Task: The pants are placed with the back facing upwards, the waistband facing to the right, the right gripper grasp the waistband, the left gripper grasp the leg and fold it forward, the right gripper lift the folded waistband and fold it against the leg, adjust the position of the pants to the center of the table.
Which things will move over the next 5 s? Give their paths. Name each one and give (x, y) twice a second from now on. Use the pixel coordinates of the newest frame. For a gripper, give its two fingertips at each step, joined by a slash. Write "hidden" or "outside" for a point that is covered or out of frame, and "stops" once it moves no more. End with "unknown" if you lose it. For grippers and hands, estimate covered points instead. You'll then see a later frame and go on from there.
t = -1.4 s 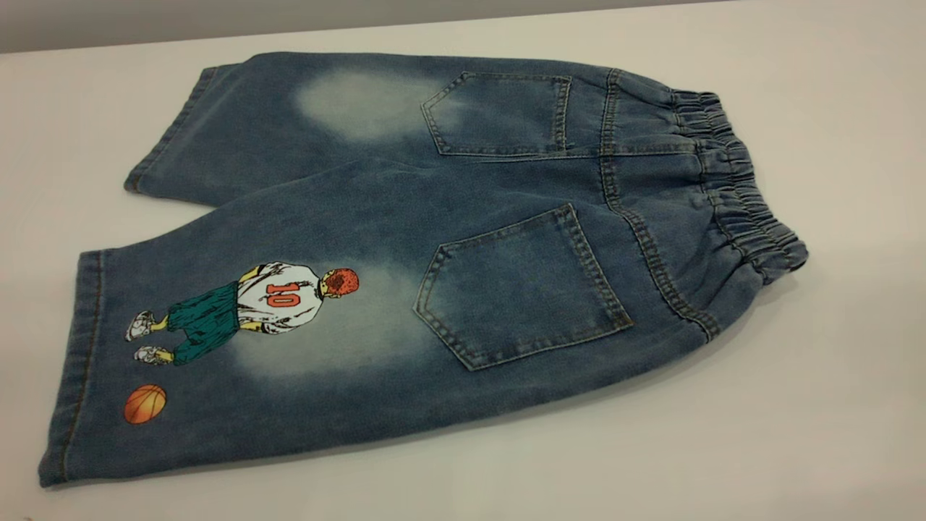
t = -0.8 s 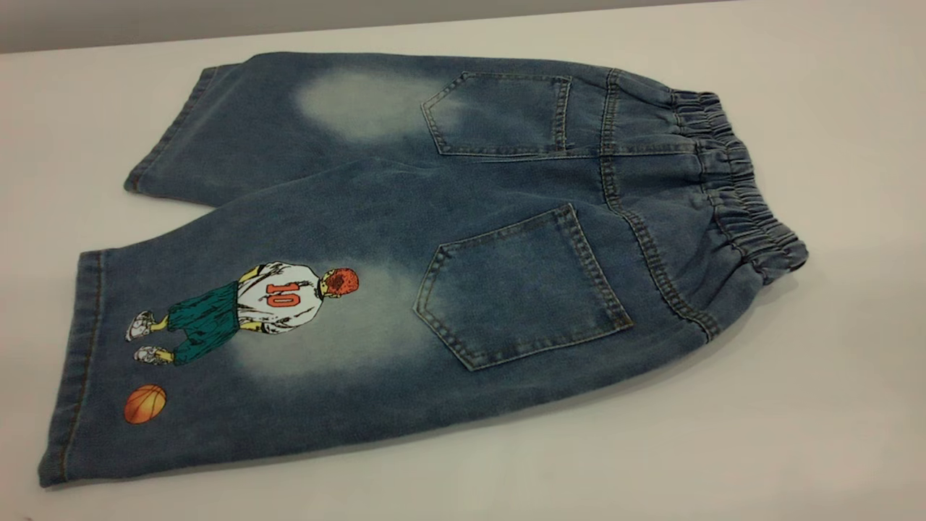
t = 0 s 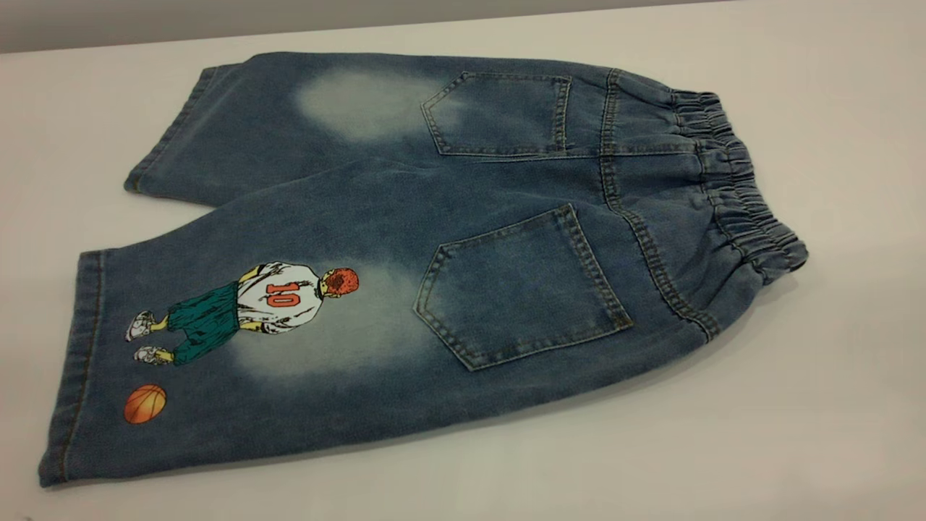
robot's left gripper: outside outside outside outside outside outside outside outside outside outside outside/(34, 169)
robot's right gripper: outside outside outside outside outside/(920, 16) (727, 135)/(783, 166) (782, 179)/(828, 219) (755, 288)/(799, 323) (727, 250)/(764, 286) (746, 275)/(750, 279) (748, 278)/(750, 280)

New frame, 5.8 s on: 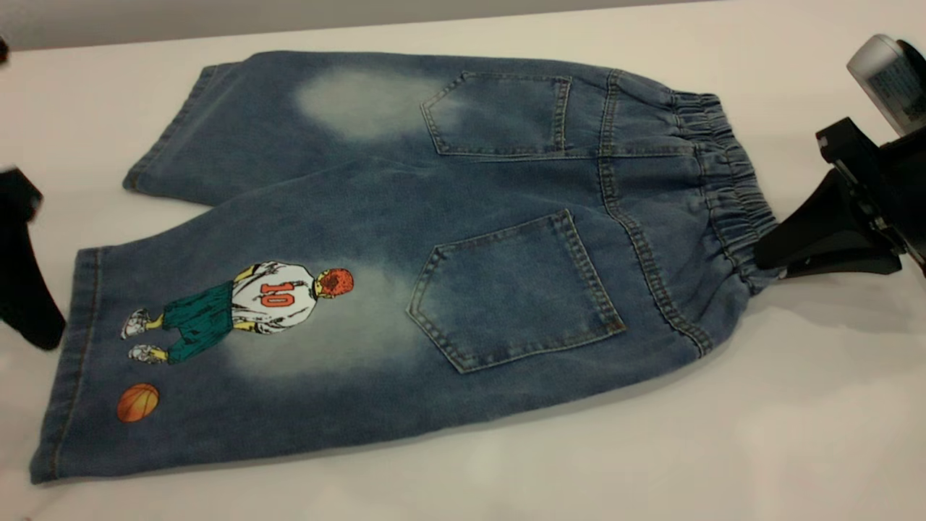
blue denim pants: (407, 259) (407, 259) (407, 259) (407, 259) (407, 259) (407, 256) (409, 251) (415, 218) (418, 179) (421, 140) (424, 109)
robot's left gripper: outside/(65, 377) (9, 461)/(87, 436) (44, 485)/(120, 466) (36, 505)/(113, 486) outside/(113, 513) (67, 500)/(105, 491) (97, 462)/(107, 461) (83, 326)/(94, 324) (76, 179)/(87, 176) (131, 124)/(141, 122) (165, 14)/(174, 13)
robot's right gripper: (749, 280)/(751, 282) (750, 281)/(752, 283) (750, 281)/(752, 283) (751, 282)/(752, 284) (750, 282)/(752, 284) (751, 283)/(752, 284) (750, 272)/(752, 274) (757, 183)/(759, 185) (749, 111)/(750, 113) (747, 56)/(748, 57) (732, 68)/(733, 69)

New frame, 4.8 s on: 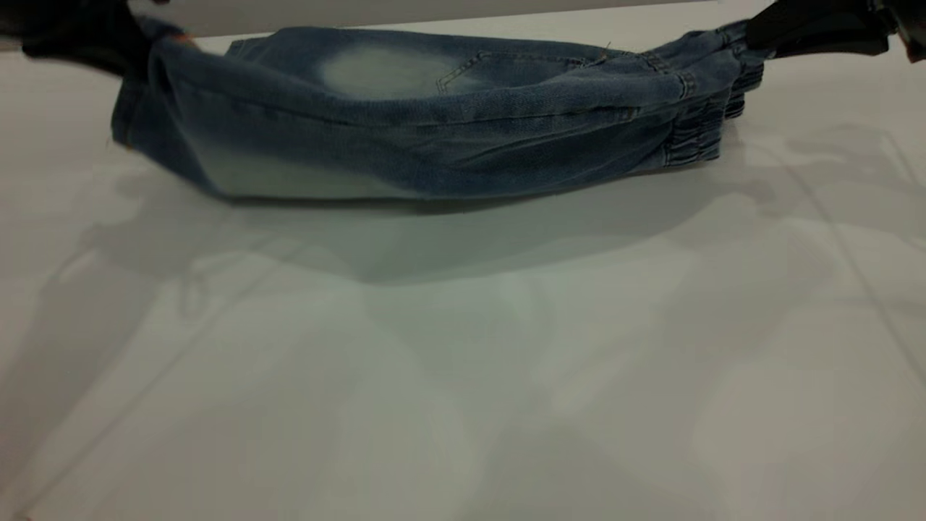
blue denim pants: (422, 116) (425, 99) (431, 85) (430, 85) (423, 88) (416, 95) stops
robot's left gripper: (162, 75)/(171, 73) (190, 9)/(199, 8) (227, 7)/(235, 6) (233, 17)/(241, 17) (229, 5)/(236, 6) (215, 11)/(258, 14) (215, 36)/(272, 38) (218, 58)/(275, 60) (231, 8)/(288, 9) (248, 2)/(305, 5) outside
robot's right gripper: (739, 60)/(741, 62) (724, 67)/(726, 69) (726, 45)/(727, 46) (714, 21)/(740, 44) (707, 16)/(737, 49) (700, 15)/(727, 53) (707, 54)/(738, 89) (687, 78)/(714, 113) (664, 81)/(693, 113) (668, 103)/(687, 120) (674, 117)/(676, 118)

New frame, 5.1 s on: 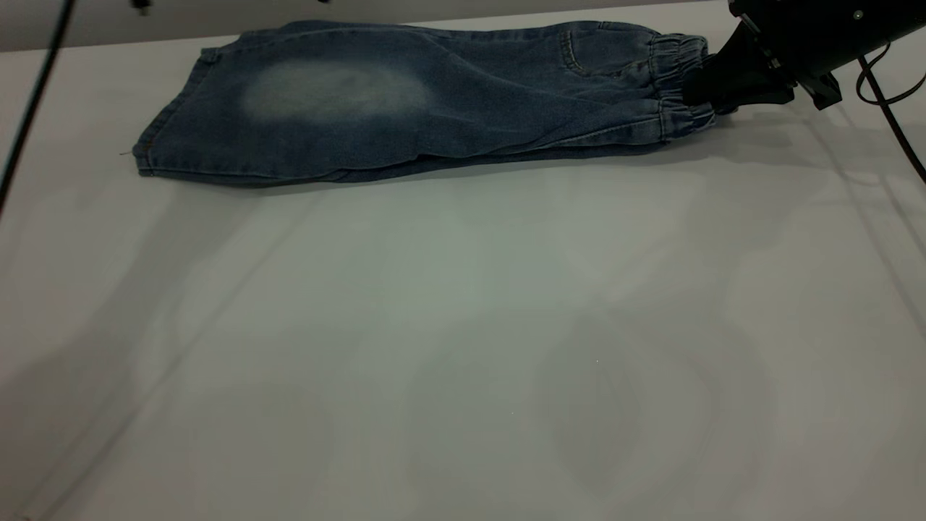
blue denim pants: (414, 101) (410, 102) (408, 103) (401, 100) (391, 96) (383, 93) (383, 93) (383, 93) (379, 93) (363, 95) (349, 98)
robot's left gripper: (294, 2)/(350, 5) (413, 53)/(464, 59) (396, 109)/(444, 122) (399, 125)/(446, 138) (405, 127)/(452, 140) (398, 84)/(447, 97) (290, 29)/(342, 50) (218, 63)/(272, 74) (228, 103)/(280, 113) (231, 103)/(283, 113) (233, 63)/(286, 72)
robot's right gripper: (674, 117)/(675, 118) (669, 114)/(670, 115) (667, 112)/(668, 113) (646, 76)/(647, 77) outside outside outside outside outside outside outside

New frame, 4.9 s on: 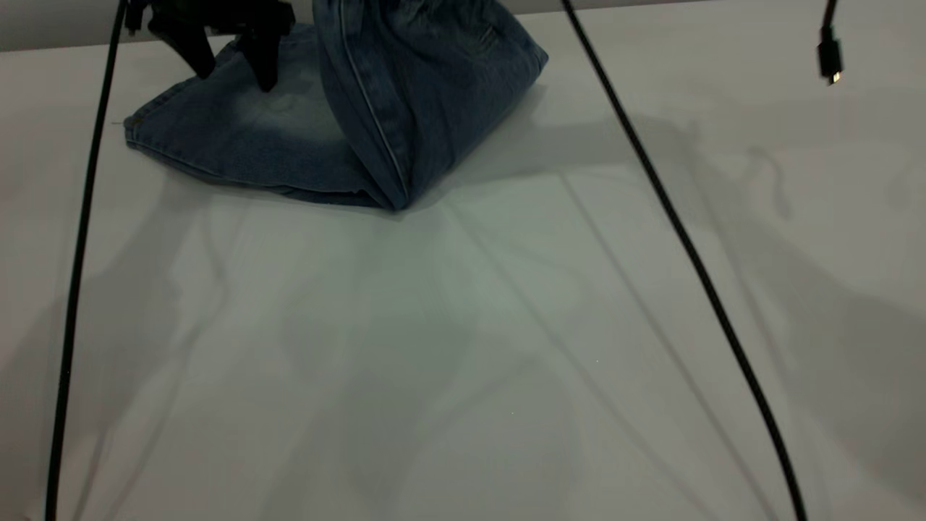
blue denim pants: (350, 97) (344, 99) (329, 107) (318, 114) (315, 116) (315, 116) (313, 117) (302, 127) (314, 140) (404, 164) (454, 175)
robot's left gripper: (231, 86)/(283, 96) outside outside outside outside outside outside/(361, 14) (288, 115)/(323, 140) (306, 150)/(345, 170) (402, 184)/(453, 194) (476, 187)/(530, 190)
robot's right gripper: outside outside outside (212, 14)/(227, 25) outside/(295, 36) outside outside outside stops

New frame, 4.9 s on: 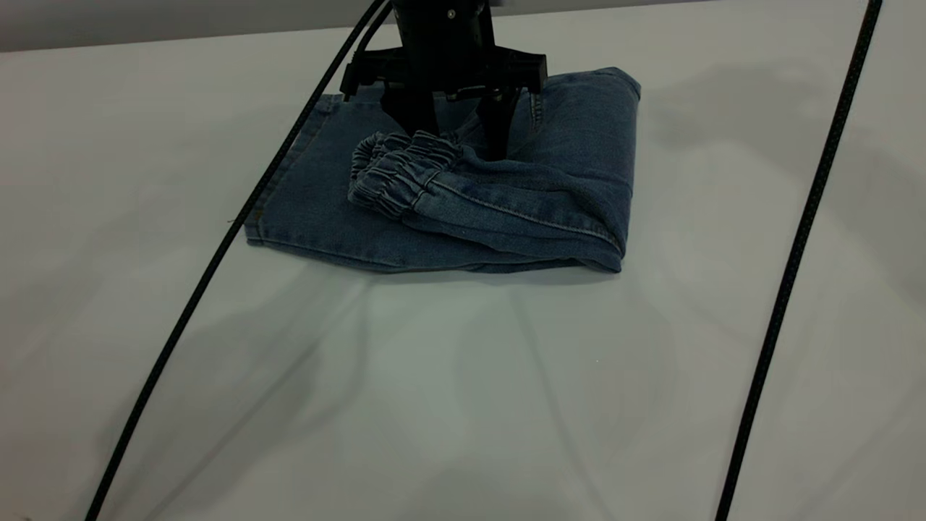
robot's left gripper: (476, 188)/(530, 191) (497, 101)/(550, 106) outside outside outside outside outside outside stops

